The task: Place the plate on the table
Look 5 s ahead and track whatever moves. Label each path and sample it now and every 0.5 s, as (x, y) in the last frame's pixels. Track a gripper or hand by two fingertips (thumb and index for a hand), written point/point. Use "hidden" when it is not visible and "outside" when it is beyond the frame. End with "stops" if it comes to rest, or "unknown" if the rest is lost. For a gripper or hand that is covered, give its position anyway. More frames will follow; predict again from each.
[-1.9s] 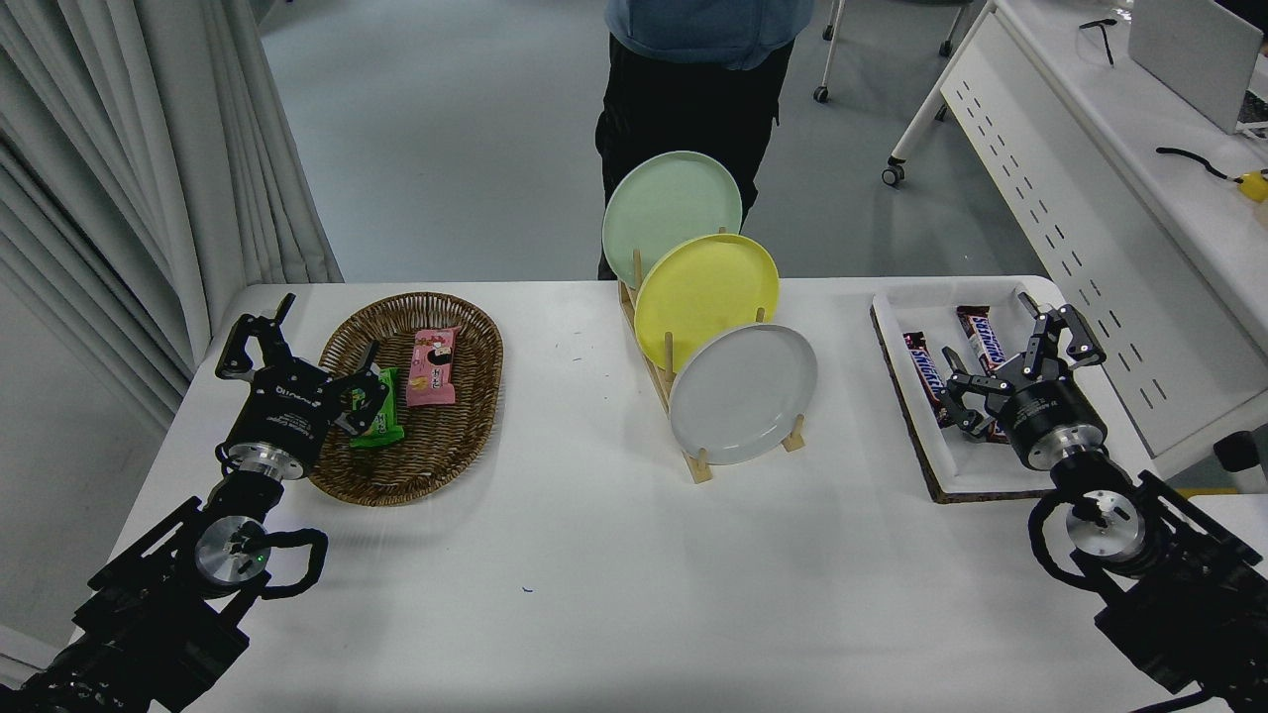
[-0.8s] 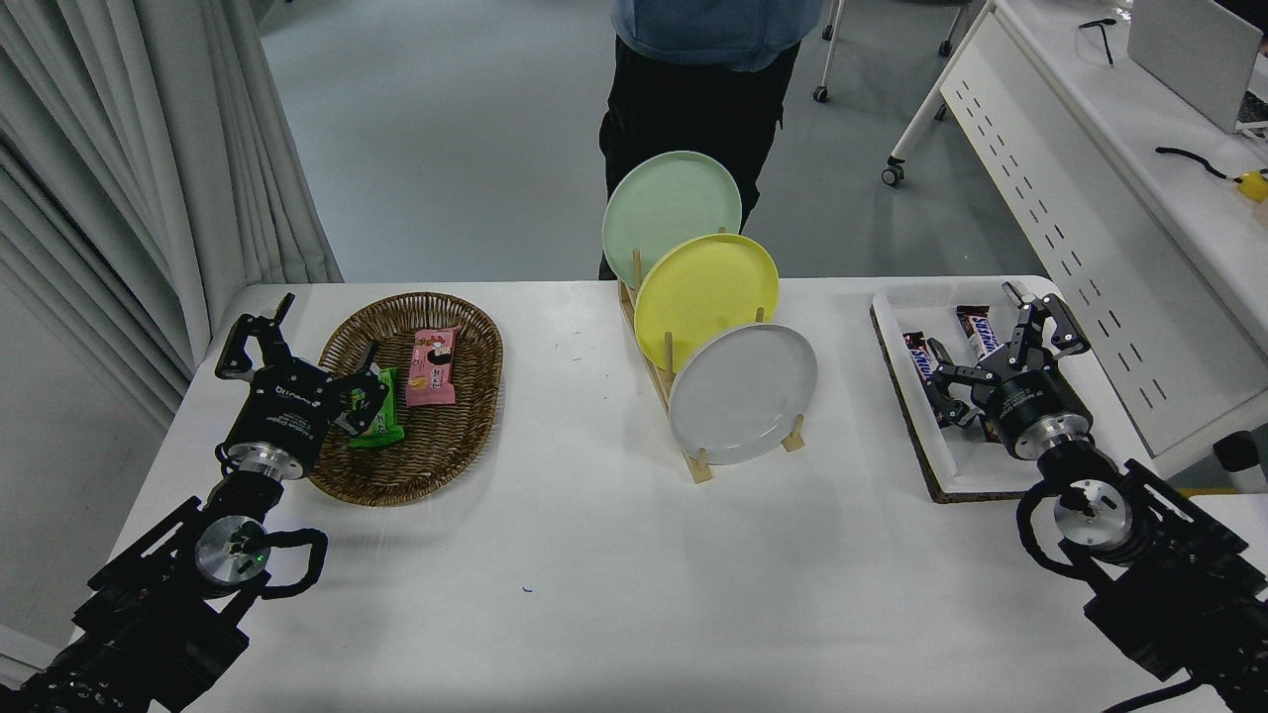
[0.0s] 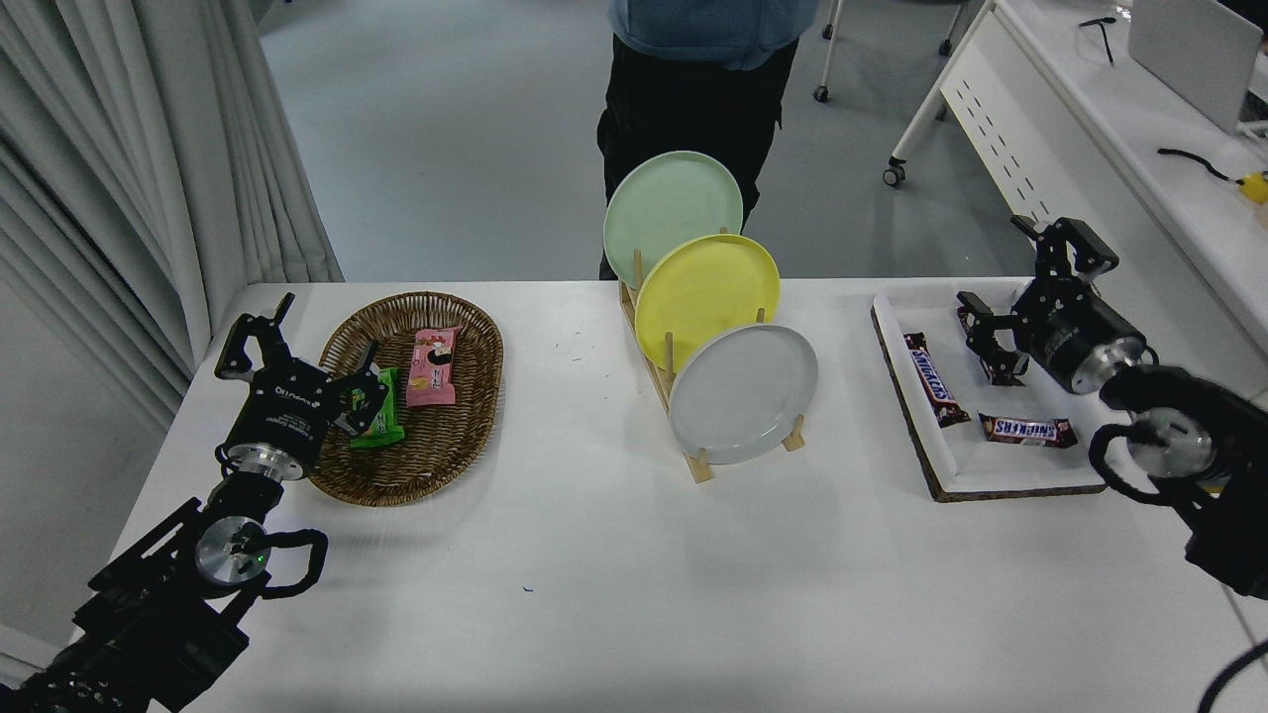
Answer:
robot's right gripper: (1022, 210)/(976, 283) (945, 249)/(928, 331) (918, 267)/(908, 354) (836, 267)/(837, 356) (788, 252)/(799, 335) (761, 262)/(770, 343) (747, 281)/(750, 333) (749, 283)/(751, 334) (754, 295)/(755, 334) (756, 293)/(756, 326) (758, 299)/(758, 320)

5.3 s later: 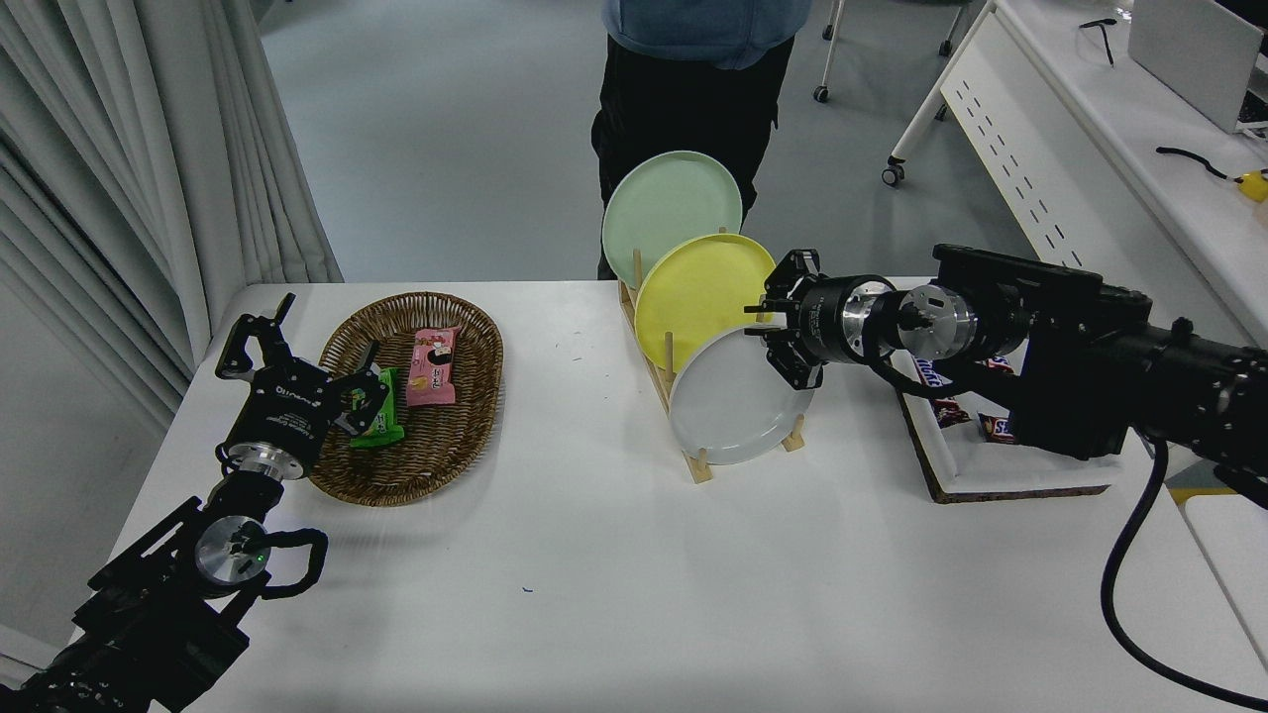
grey plate: (743, 394) (743, 394) (743, 394) (742, 395) (741, 396) (751, 353) (728, 269) (692, 215) (663, 292) (628, 423) (612, 547)
robot's right gripper: (758, 302)/(758, 320) (760, 307)/(759, 324) (760, 306)/(760, 321) (757, 311)/(756, 319) (755, 318)/(755, 322) (769, 268)/(769, 268) (754, 169)/(754, 169) (732, 96)/(732, 96) (709, 204)/(709, 204) (683, 344)/(683, 344) (674, 497)/(674, 497)

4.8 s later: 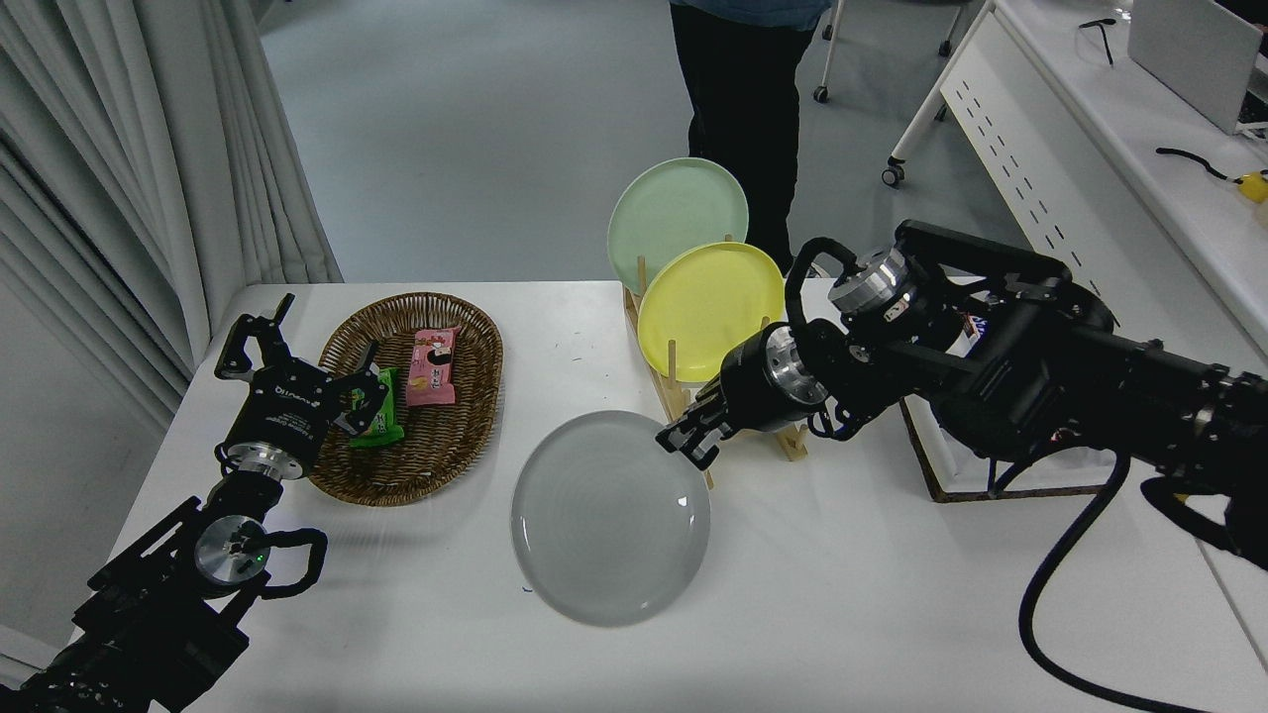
grey plate: (610, 517) (614, 597) (619, 605) (626, 598) (630, 598) (626, 598) stops
robot's right gripper: (675, 449)/(675, 449) (683, 538)/(683, 538) (691, 563)/(691, 563) (700, 558)/(700, 558) (704, 559)/(704, 559) (736, 535)/(683, 569) (739, 522)/(688, 561) (704, 470)/(664, 525) (694, 351)/(662, 421) (756, 213)/(717, 293) (914, 59)/(840, 140)

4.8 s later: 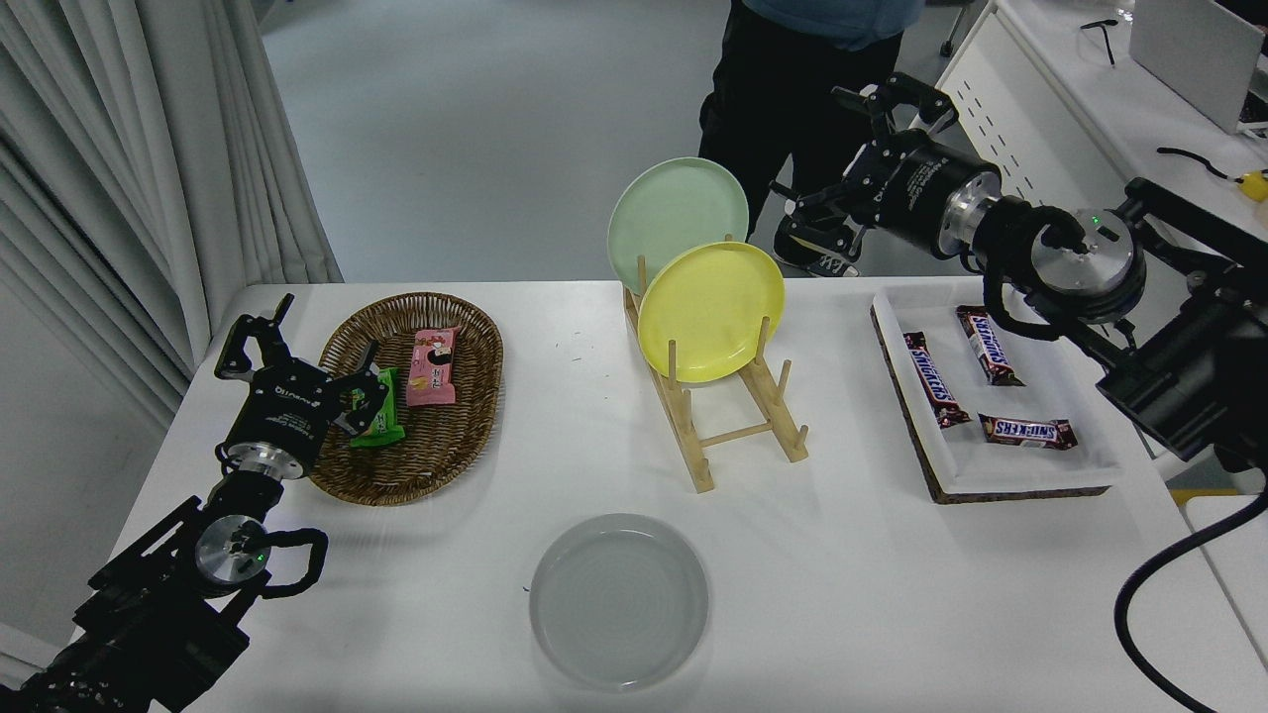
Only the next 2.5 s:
left hand: outside outside outside (696, 86)/(694, 101) (780, 83)/(768, 100) (745, 99)/(731, 115)
right hand: outside outside outside outside (780, 83)/(783, 95) (743, 85)/(753, 105)
robot's right gripper: (850, 89)/(788, 173) (997, 77)/(913, 150) (1053, 181)/(970, 241) (1041, 272)/(963, 322) (1030, 311)/(952, 353) (1013, 318)/(935, 358)

